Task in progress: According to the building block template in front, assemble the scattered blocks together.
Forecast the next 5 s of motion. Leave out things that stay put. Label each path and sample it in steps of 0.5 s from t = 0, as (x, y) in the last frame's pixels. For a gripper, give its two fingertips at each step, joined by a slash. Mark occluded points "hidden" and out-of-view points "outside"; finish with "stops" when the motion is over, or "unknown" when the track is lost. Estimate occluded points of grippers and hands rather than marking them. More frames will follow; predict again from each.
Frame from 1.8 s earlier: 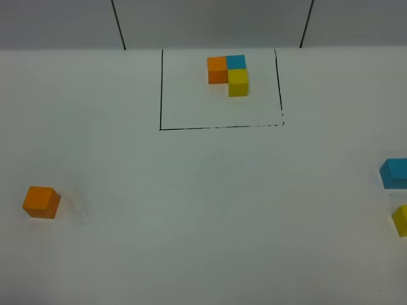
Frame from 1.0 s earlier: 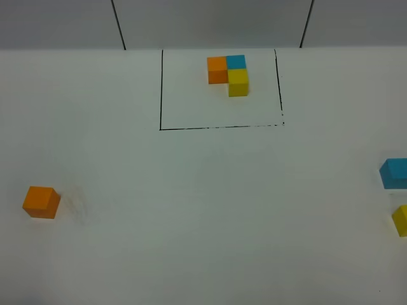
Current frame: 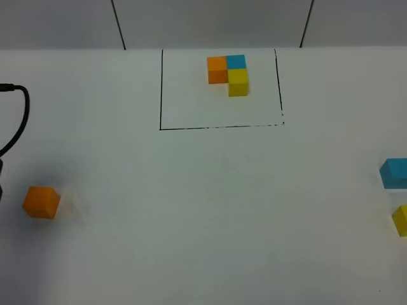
orange cube: (41, 203) (41, 203) (41, 203) (42, 204) (42, 206) (58, 175) (158, 130) (208, 141) (208, 144) (207, 147) (216, 144)
left gripper: outside outside outside (12, 211)/(60, 214) (21, 219)/(52, 220) (48, 173)/(62, 189) (158, 124)/(158, 142) (207, 133)/(205, 152) (207, 136)/(205, 155) (207, 139)/(206, 158) (215, 137)/(214, 156)

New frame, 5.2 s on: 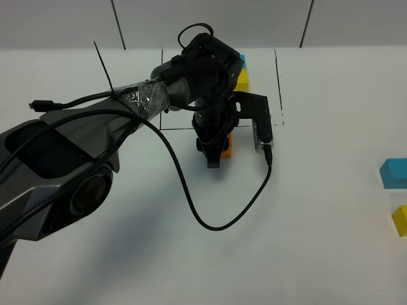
left gripper: (219, 136)/(218, 155) (219, 136)/(218, 155) (219, 129)/(216, 166) (159, 84)/(176, 114) outside outside outside outside outside outside outside

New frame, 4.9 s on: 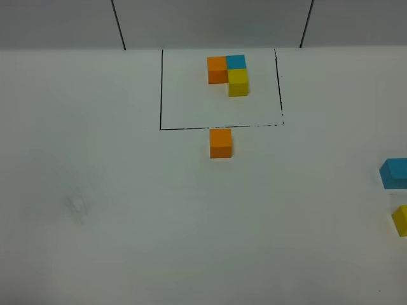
blue cube: (396, 173) (396, 173) (396, 173) (396, 173) (396, 173) (396, 173) (397, 174) (399, 174) (394, 169) (324, 147) (268, 133)
right gripper: outside outside outside outside outside (384, 183)/(401, 165) (384, 182)/(402, 166) (389, 183)/(402, 166) (387, 178)/(396, 160) (324, 157)/(326, 138) (273, 144)/(269, 125)

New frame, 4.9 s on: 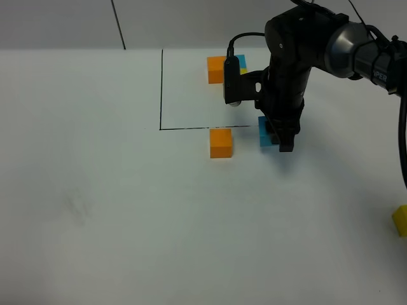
blue cube: (270, 132) (255, 141) (251, 141) (247, 142) (243, 143) stops
right gripper: (275, 142)/(272, 124) (259, 151)/(256, 133) (254, 152)/(252, 133) (251, 154)/(248, 134) (247, 155)/(245, 136) (245, 155)/(242, 136) (245, 156)/(242, 136) (250, 151)/(246, 128) (297, 138)/(293, 115) (395, 150)/(391, 129) (403, 203)/(403, 182)

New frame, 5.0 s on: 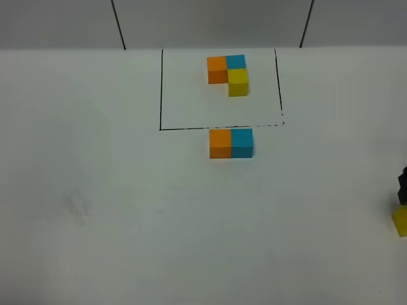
yellow cube: (406, 220) (406, 221) (404, 221) (376, 216) (339, 205) (297, 192) (256, 178) (246, 171) (244, 167) (243, 166) (242, 164)
right gripper: (403, 203)/(403, 182) (396, 223)/(406, 213) (397, 231)/(405, 214) (365, 226)/(391, 221) (326, 215)/(358, 215) (284, 202)/(315, 201) (241, 188)/(271, 187) (232, 183)/(261, 181) (229, 180)/(258, 178) (228, 179)/(257, 177) (228, 177)/(256, 175)

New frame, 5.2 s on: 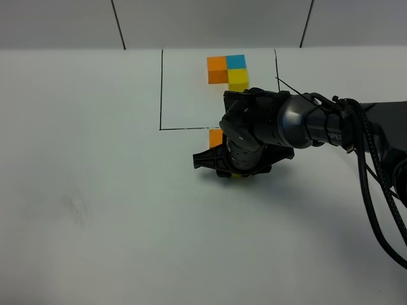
right gripper: (228, 176)/(256, 174) (229, 176)/(256, 174) (229, 175)/(257, 173) (224, 173)/(264, 170) (217, 169)/(272, 166) (210, 166)/(280, 162) (254, 141)/(322, 132) (332, 114)/(399, 107) outside outside outside

